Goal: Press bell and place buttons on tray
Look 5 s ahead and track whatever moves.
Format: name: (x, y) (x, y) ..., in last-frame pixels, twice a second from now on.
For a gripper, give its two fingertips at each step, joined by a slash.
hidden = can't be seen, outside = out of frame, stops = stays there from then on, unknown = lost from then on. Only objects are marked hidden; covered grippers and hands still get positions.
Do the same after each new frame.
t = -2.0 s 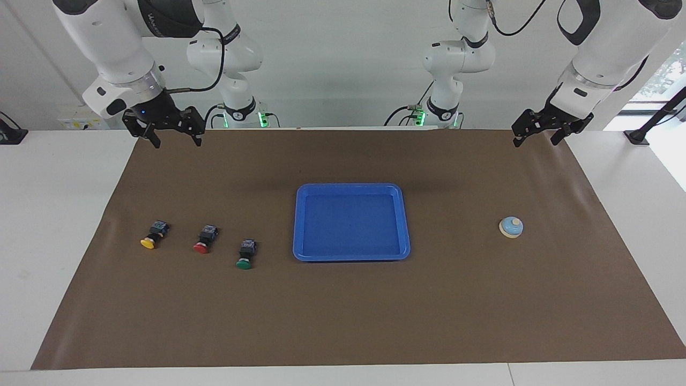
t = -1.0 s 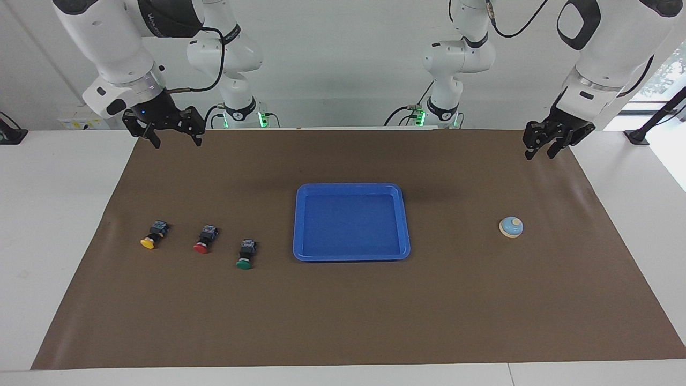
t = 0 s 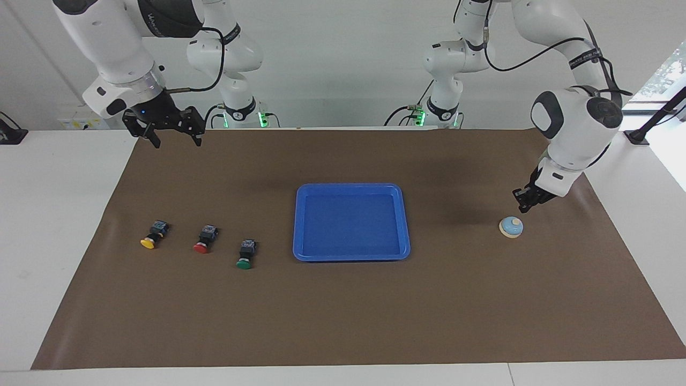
left gripper: (158, 147)/(199, 146) (158, 147)/(199, 146) (158, 147)/(199, 146) (158, 147)/(199, 146) (158, 147)/(199, 146) (156, 147)/(198, 146) (155, 148)/(197, 147) (166, 164)/(207, 163) (198, 206)/(235, 206) (224, 240)/(258, 242) (230, 255)/(261, 257)
right gripper: (522, 211)/(525, 211) (515, 218)/(518, 218) (515, 219)/(521, 218) (525, 190)/(545, 188) (520, 161)/(554, 158) (512, 149)/(547, 146) stops

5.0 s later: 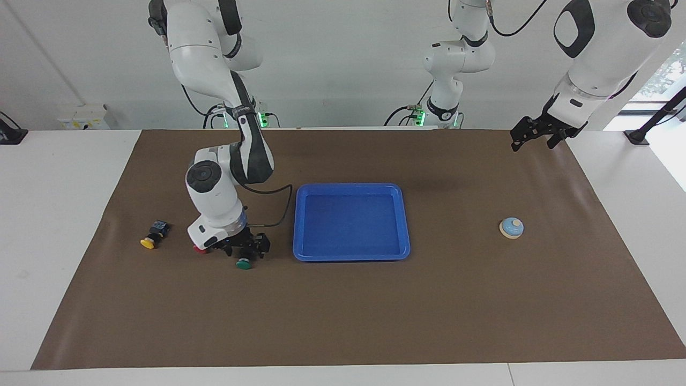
green push button: (247, 254) (247, 254) (250, 252) (298, 225) (324, 220) (324, 225) stops
left gripper: (230, 255)/(262, 257) (241, 256)/(255, 257) (243, 255)/(257, 256) (291, 228)/(305, 228) (316, 223)/(330, 223) (317, 228)/(331, 227) (312, 228)/(329, 230) (307, 225)/(331, 230) (251, 213)/(283, 222) (189, 223)/(220, 232) (191, 235)/(218, 242)

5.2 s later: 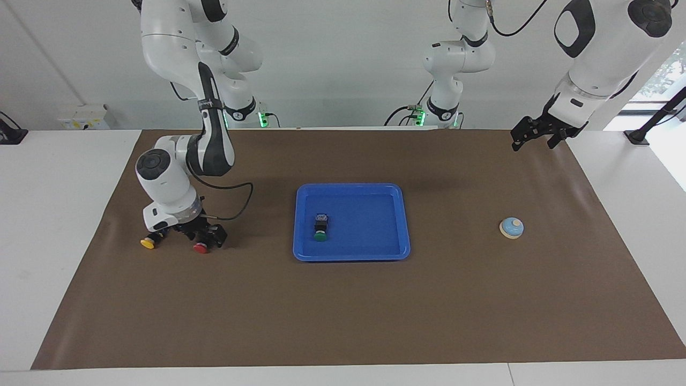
red push button: (206, 239) (207, 239) (225, 233) (295, 217) (349, 217) stops
yellow push button: (154, 235) (154, 235) (154, 235) (154, 235) (154, 235) (154, 235) (154, 235) (154, 235) (154, 235) (155, 235) (186, 227)
left gripper: (192, 239)/(219, 246) (200, 238)/(214, 243) (219, 232)/(233, 235) (287, 219)/(302, 220) (341, 219)/(355, 219) (344, 217)/(361, 220) (314, 211)/(341, 219) (233, 216)/(264, 226) (137, 233)/(164, 240) (147, 235)/(162, 240) (178, 227)/(193, 231)

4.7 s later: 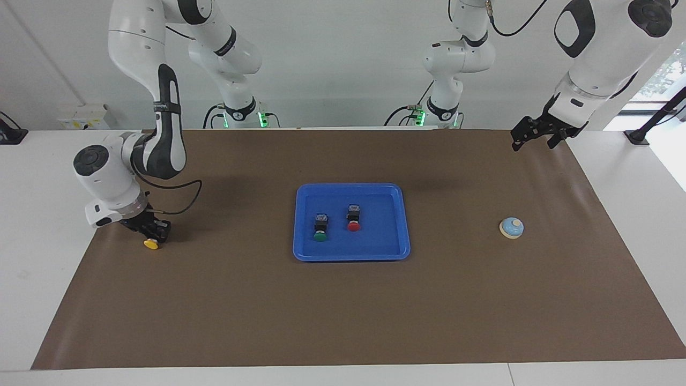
yellow push button: (155, 235) (201, 223) (325, 202) (374, 206) stops
left gripper: (148, 235)/(163, 240) (193, 223)/(208, 226) (318, 202)/(333, 206) (368, 206)/(382, 210) (368, 210)/(382, 213) (347, 198)/(378, 208) (246, 196)/(282, 205) (186, 187)/(225, 188) (154, 142)/(195, 141) (150, 146)/(192, 146) (148, 149)/(190, 149)

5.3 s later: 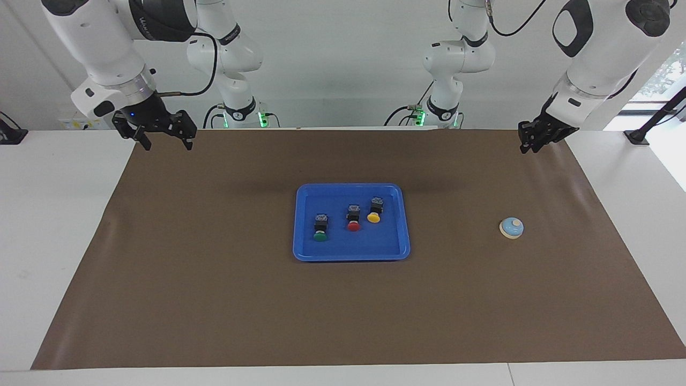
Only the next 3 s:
right gripper: (524, 152)/(535, 152) (527, 163)/(532, 163) (520, 210)/(524, 210) (515, 223)/(519, 223) (517, 220)/(526, 219) (524, 191)/(550, 188) (522, 162)/(557, 159)

